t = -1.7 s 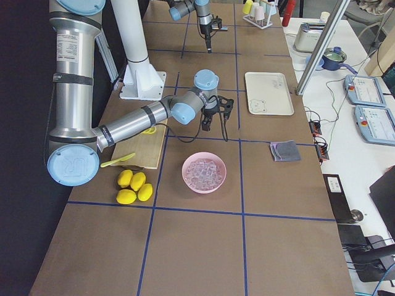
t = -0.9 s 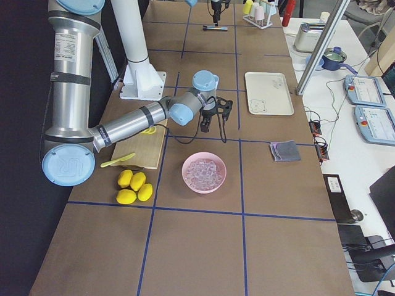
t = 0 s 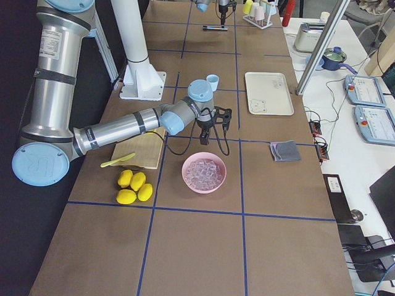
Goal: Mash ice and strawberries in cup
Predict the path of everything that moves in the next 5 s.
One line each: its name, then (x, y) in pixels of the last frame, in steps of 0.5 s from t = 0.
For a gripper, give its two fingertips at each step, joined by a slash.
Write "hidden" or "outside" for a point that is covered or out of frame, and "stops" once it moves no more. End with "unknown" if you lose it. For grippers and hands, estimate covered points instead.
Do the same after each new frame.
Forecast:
metal muddler with black tip: (215, 28) (215, 28) (215, 28) (216, 29) (216, 29) (217, 29) (222, 30) (222, 37) (221, 45) (220, 53) (219, 55)
robot's left gripper: (224, 25)/(223, 30) (223, 25)/(222, 30) (222, 27)/(221, 31) (221, 27)/(220, 32) (221, 29)/(220, 32) (222, 32)/(222, 33) (229, 32)/(228, 33) (225, 43)/(223, 43) (228, 46)/(225, 46) (228, 50)/(225, 51) (227, 51)/(223, 52)
robot's right gripper: (211, 126)/(207, 143) (211, 125)/(207, 142) (211, 125)/(207, 142) (211, 125)/(207, 142) (211, 124)/(207, 141) (210, 122)/(207, 140) (211, 119)/(207, 137) (212, 118)/(207, 136) (212, 120)/(207, 138) stops

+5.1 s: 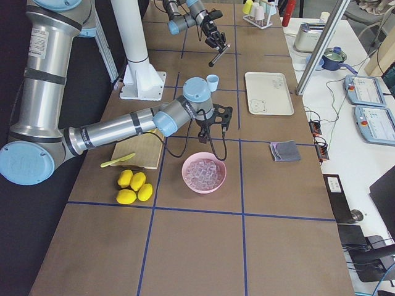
metal muddler with black tip: (219, 55) (218, 60) (218, 64) (218, 69) (218, 72) (217, 72) (217, 71) (220, 65) (225, 56) (229, 48) (231, 36)
robot's left gripper: (226, 51)/(223, 53) (224, 55)/(221, 57) (224, 58)/(221, 60) (225, 64)/(222, 66) (225, 66)/(222, 69) (224, 68)/(221, 70) (223, 67)/(221, 69) (223, 60)/(220, 61) (229, 45)/(226, 46) (235, 42)/(232, 44) (242, 32)/(240, 34)

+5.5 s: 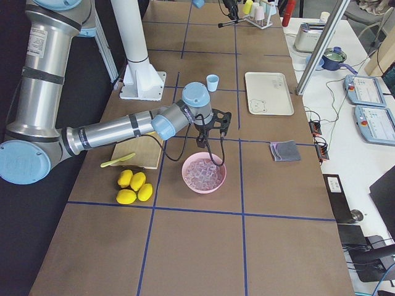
metal muddler with black tip: (232, 22) (225, 23) (218, 25) stops
robot's left gripper: (238, 22)/(237, 24) (226, 23)/(226, 25) (223, 26)/(223, 28) (222, 27)/(222, 29) (222, 28)/(222, 30) (222, 28)/(222, 31) (222, 27)/(222, 32) (225, 21)/(225, 27) (229, 7)/(228, 12) outside/(226, 2) outside/(224, 2)
robot's right gripper: (211, 126)/(205, 145) (210, 129)/(204, 147) (209, 129)/(204, 148) (209, 129)/(204, 148) (209, 129)/(204, 148) (209, 129)/(204, 147) (209, 129)/(204, 147) (209, 130)/(204, 149) (206, 157)/(205, 177) (198, 188)/(199, 209) (203, 184)/(205, 205)

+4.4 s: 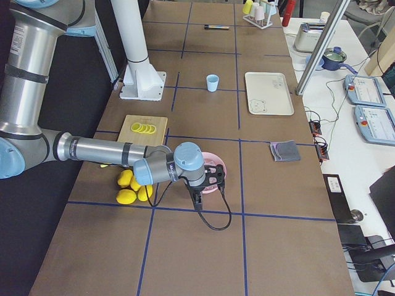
robot's left gripper: outside/(226, 4) outside/(224, 2) outside/(222, 2) outside/(216, 1) outside/(213, 0) stops

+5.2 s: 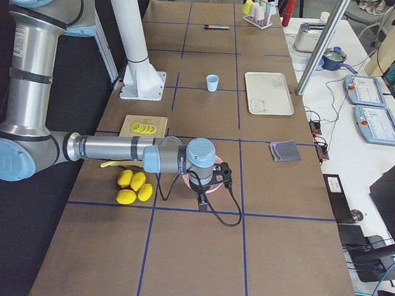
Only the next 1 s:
robot's right gripper: (198, 185)/(202, 206) (190, 187)/(194, 209) (189, 188)/(194, 210)

